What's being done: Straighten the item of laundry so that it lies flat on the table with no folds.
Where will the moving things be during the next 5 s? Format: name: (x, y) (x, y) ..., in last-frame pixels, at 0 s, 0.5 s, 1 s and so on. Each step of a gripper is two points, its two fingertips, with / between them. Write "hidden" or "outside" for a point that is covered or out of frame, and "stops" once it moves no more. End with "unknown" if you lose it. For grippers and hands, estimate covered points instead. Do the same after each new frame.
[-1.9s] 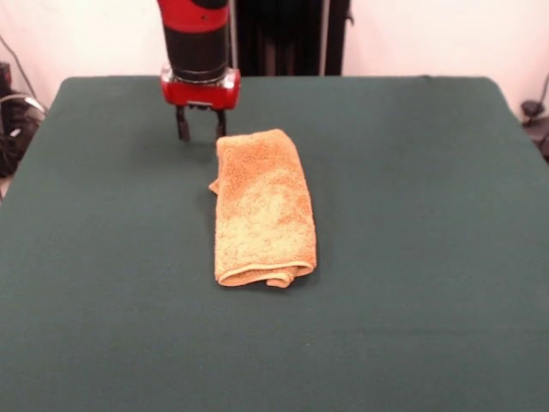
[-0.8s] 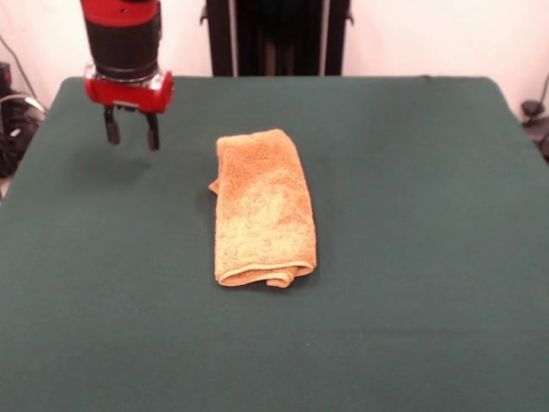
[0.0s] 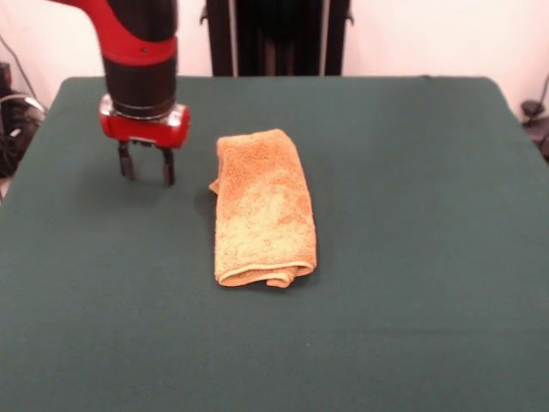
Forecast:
orange towel: (264, 209) (269, 207) (269, 207) (269, 206) (273, 206) (311, 210) (357, 221) (373, 231) (377, 236) (377, 235) (384, 234)
gripper: (166, 182)/(137, 177) (213, 187)/(182, 183) (211, 187)/(181, 182) (216, 190)/(186, 185) (224, 205)/(195, 199) (273, 206)/(247, 196) (347, 201)/(323, 188) (362, 193)/(337, 180) (346, 194)/(322, 180) (362, 181)/(346, 163) (398, 176)/(385, 157)

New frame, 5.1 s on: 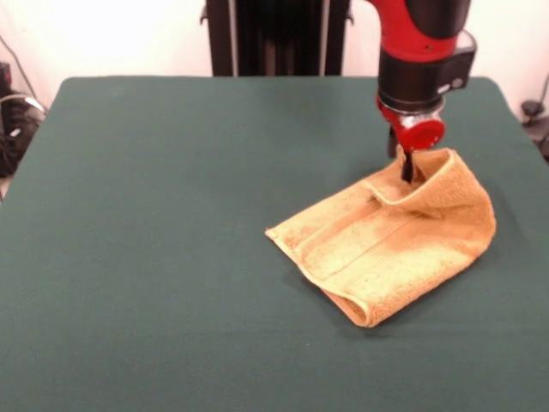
orange towel: (387, 233) (390, 232) (412, 227) (421, 228) (415, 233) stops
gripper: (401, 179)/(391, 160) (424, 178)/(419, 157) (497, 167)/(500, 146) outside (519, 131)/(514, 111) (396, 134)/(393, 114) (306, 183)/(307, 164) (305, 207)/(304, 189) (304, 207)/(303, 189) (305, 208)/(302, 189) (307, 203)/(302, 183)

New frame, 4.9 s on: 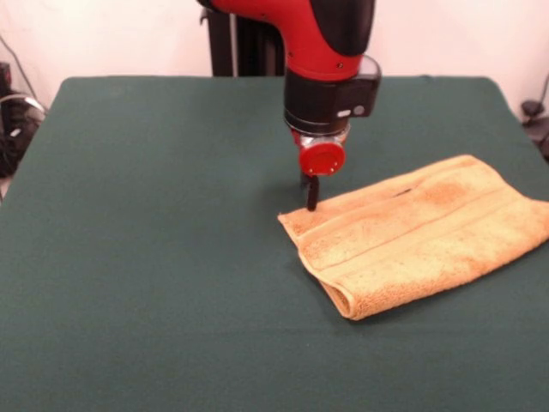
orange towel: (415, 233) (415, 233) (415, 233) (415, 233) (415, 233) (415, 233) (413, 230) (411, 229) (407, 228) (404, 227) (400, 226)
gripper: (306, 204)/(302, 185) (308, 200)/(303, 180) (311, 196)/(305, 176) (311, 204)/(306, 184) (321, 219)/(316, 198) (321, 220)/(317, 202) (318, 210)/(318, 210) (317, 209)/(317, 209) (312, 206)/(312, 206) (308, 205)/(308, 205) (302, 202)/(302, 202)

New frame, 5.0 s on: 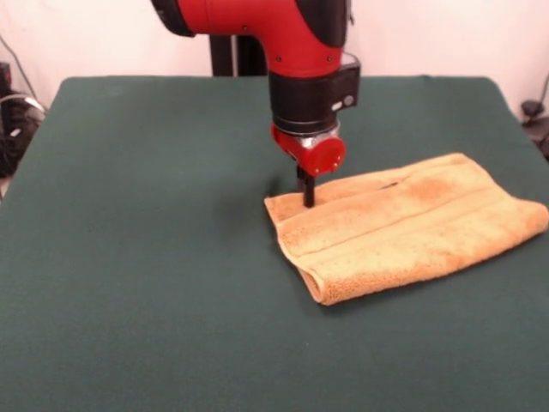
orange towel: (400, 226) (344, 208) (290, 193) (230, 172) (179, 150) (159, 139) stops
gripper: (303, 202)/(303, 202) (266, 191)/(266, 191) (213, 180)/(213, 180) (166, 163)/(166, 163) (110, 124)/(110, 124) (91, 115)/(84, 99) (90, 117)/(82, 101) (92, 116)/(83, 100) (98, 114)/(89, 98) (97, 102)/(88, 86) (90, 96)/(81, 79)

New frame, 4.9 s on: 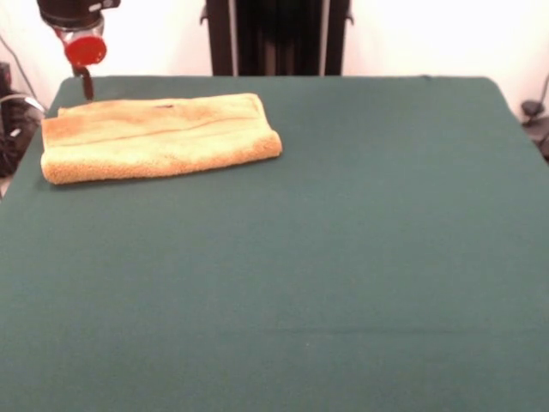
gripper: (88, 95)/(79, 78) (116, 109)/(106, 93) (140, 123)/(129, 107) (138, 125)/(127, 109) (138, 125)/(127, 108) (139, 125)/(128, 108) (139, 125)/(127, 107) (139, 125)/(126, 105) (139, 125)/(126, 105) (147, 116)/(135, 96) (152, 93)/(140, 72)

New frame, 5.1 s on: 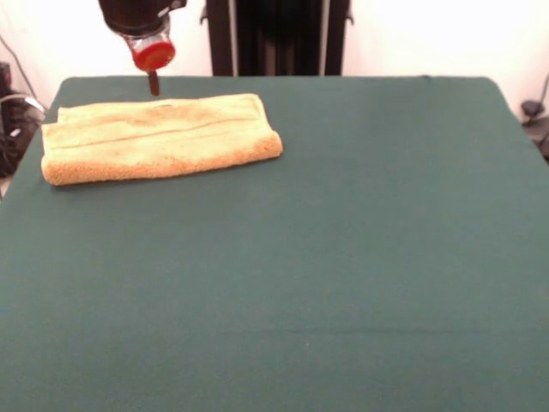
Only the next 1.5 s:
gripper: (152, 90)/(141, 69) (163, 110)/(151, 91) (173, 143)/(160, 126) (171, 143)/(158, 126)

